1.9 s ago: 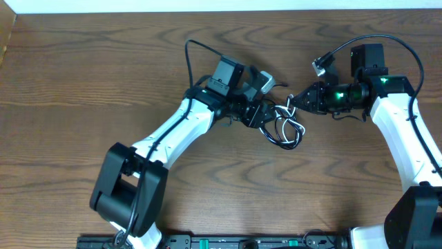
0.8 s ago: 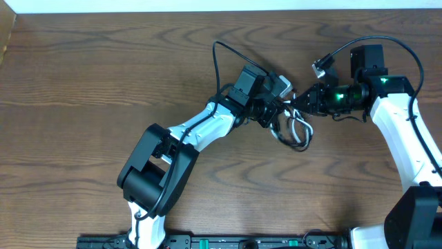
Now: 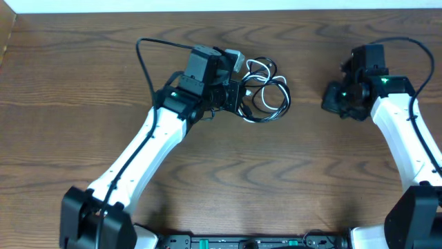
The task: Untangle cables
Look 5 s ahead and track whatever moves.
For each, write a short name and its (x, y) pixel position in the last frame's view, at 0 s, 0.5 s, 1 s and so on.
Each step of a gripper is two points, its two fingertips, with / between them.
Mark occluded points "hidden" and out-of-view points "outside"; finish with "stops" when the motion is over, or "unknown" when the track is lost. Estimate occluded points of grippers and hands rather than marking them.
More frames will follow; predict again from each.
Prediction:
black cable: (264, 93) (257, 92) (254, 93) (254, 93) (264, 90) (283, 108) (293, 108) (278, 113) (269, 117) (256, 115) (250, 121)
white cable: (264, 91) (258, 90) (254, 90) (253, 90) (259, 97) (270, 107) (286, 103) (270, 107) (260, 116) (250, 117) (246, 124)
robot's left gripper: (243, 90)/(244, 91) (240, 94)/(242, 94) (243, 96)/(245, 95) (239, 97)/(240, 97) (229, 97)/(230, 97) (232, 100)/(233, 100) (254, 80)/(255, 80) (241, 85)/(242, 85) (259, 107)/(260, 107) (258, 93)/(259, 93) (258, 102)/(258, 102)
robot's right gripper: (323, 102)/(327, 104) (273, 96)/(282, 95) (249, 93)/(260, 94) (251, 92)/(251, 92) (286, 71)/(286, 71) (338, 110)/(338, 110) (353, 128)/(353, 128) (328, 126)/(332, 127) (302, 103)/(321, 105) (268, 100)/(285, 96) (278, 96)/(295, 95)

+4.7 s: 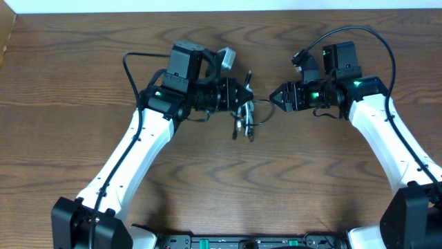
black cable: (249, 112) (251, 127) (253, 142) (254, 154) (254, 154) (255, 154) (256, 151) (250, 128) (249, 119) (251, 112) (247, 102)
white cable: (244, 116) (248, 130) (251, 143) (253, 154) (253, 154) (254, 154) (256, 149) (250, 120) (250, 110) (252, 105) (249, 97)
robot's left gripper: (252, 96)/(252, 96) (273, 108)/(273, 108) (256, 130)/(266, 130) (209, 125)/(231, 123) (210, 153)/(229, 150) (222, 160)/(234, 156) (232, 156)/(233, 156) (239, 117)/(240, 117) (250, 101)/(250, 101) (252, 97)/(253, 97) (254, 91)/(254, 91)
robot's right gripper: (271, 98)/(288, 95) (286, 94)/(304, 96) (293, 97)/(311, 100) (290, 97)/(309, 100) (290, 98)/(309, 100) (290, 98)/(309, 101) (286, 100)/(305, 102) (269, 102)/(281, 100) (252, 98)/(262, 99) (244, 90)/(255, 92) (245, 94)/(249, 96)

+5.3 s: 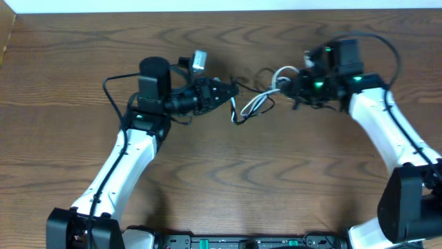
black cable: (254, 99) (256, 84) (277, 115) (282, 111) (282, 106) (284, 106) (282, 105) (272, 103) (262, 101) (252, 101) (246, 103)
white cable: (262, 95) (271, 95) (276, 119) (278, 112) (279, 108) (283, 108) (281, 107) (273, 106) (264, 105) (253, 105) (247, 106)
robot's left gripper: (239, 90)/(239, 89) (215, 78)/(216, 77) (215, 88)/(215, 87) (194, 107)/(215, 103) (200, 98)/(224, 97) (265, 97)/(286, 110) (273, 106)/(290, 123) (281, 112)/(282, 113) (274, 96)/(275, 96) (256, 84)/(257, 84) (257, 81)/(258, 82)
robot's right gripper: (277, 90)/(278, 90) (331, 112)/(332, 113) (336, 113)/(352, 119) (313, 98)/(334, 104) (305, 96)/(327, 97) (329, 98)/(352, 104) (329, 98)/(352, 104) (325, 98)/(350, 104) (311, 99)/(336, 104) (278, 88)/(296, 92) (261, 86)/(279, 92)

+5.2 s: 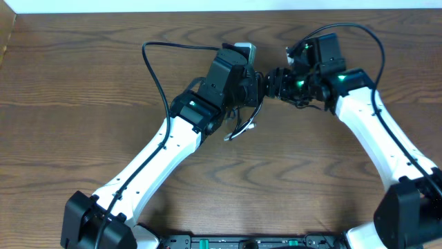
black cable: (245, 104) (246, 107) (247, 108) (247, 109) (247, 109) (257, 114) (251, 97) (254, 100) (252, 96) (264, 101) (270, 104)
white cable: (247, 107) (244, 111) (244, 112) (245, 113) (246, 113) (257, 116) (252, 100) (255, 105) (258, 101) (267, 102) (272, 107)
robot's left gripper: (258, 80)/(259, 80) (238, 67)/(239, 67) (203, 60)/(204, 60) (248, 86)/(268, 96) (247, 100)/(265, 110) (261, 107)/(262, 108) (259, 84)/(260, 84) (258, 86)/(260, 86) (247, 68)/(249, 68) (209, 60)/(210, 60) (212, 65)/(222, 66)
robot's right gripper: (258, 87)/(274, 93) (261, 95)/(272, 101) (274, 103)/(285, 108) (299, 88)/(318, 97) (300, 90)/(318, 98) (297, 90)/(313, 97) (272, 91)/(290, 93) (264, 89)/(281, 91) (268, 102)/(279, 105) (289, 107)/(289, 107) (290, 106)/(290, 106)

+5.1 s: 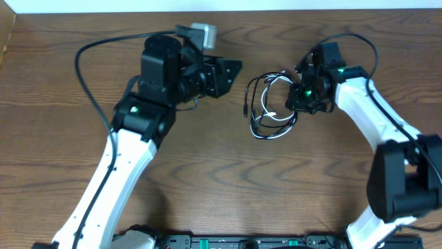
black cable: (271, 104) (274, 106) (273, 108) (272, 112) (272, 111) (298, 111) (290, 114) (271, 119) (267, 123) stops
white cable: (274, 108) (278, 108) (277, 108) (276, 108) (275, 107) (296, 110) (291, 112) (273, 116) (268, 120) stops
robot's left gripper: (226, 59)/(242, 64) (271, 81)/(285, 90) (258, 83)/(274, 89) (258, 90)/(272, 96) (249, 92)/(250, 92) (226, 86)/(227, 86) (201, 79)/(202, 80) (225, 77)/(233, 78) (261, 94)/(268, 96) (254, 106)/(264, 108) (264, 110)/(267, 110)
robot's right gripper: (289, 105)/(289, 105) (291, 98)/(291, 98) (286, 101)/(286, 100) (285, 102)/(285, 102) (302, 103)/(302, 103) (315, 107)/(316, 108) (317, 109)/(318, 110) (279, 99)/(297, 97) (303, 96)/(324, 101) (305, 97)/(328, 103) (305, 97)/(328, 103)

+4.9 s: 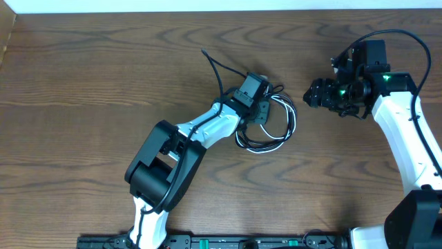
black cable: (267, 123) (254, 129) (246, 133) (243, 131) (249, 124) (264, 111) (264, 108) (263, 110) stops
white cable: (268, 121) (259, 130) (252, 133) (249, 129) (254, 123) (267, 116) (267, 112) (269, 116) (271, 120) stops
robot's left gripper: (256, 108)/(267, 110) (266, 101)/(267, 101) (269, 93)/(270, 93) (252, 81)/(254, 81) (250, 80)/(251, 80) (222, 69)/(223, 69) (208, 85)/(209, 85) (234, 83)/(239, 83) (279, 101)/(288, 104) (291, 105)/(303, 107) (282, 103)/(295, 106)
robot's right gripper: (305, 97)/(328, 103) (301, 98)/(323, 102) (279, 97)/(298, 96) (264, 111)/(277, 106) (264, 114)/(271, 113) (292, 109)/(292, 109) (289, 109)/(289, 109) (273, 104)/(290, 106) (316, 100)/(333, 110) (326, 103)/(343, 114) (327, 104)/(344, 114)

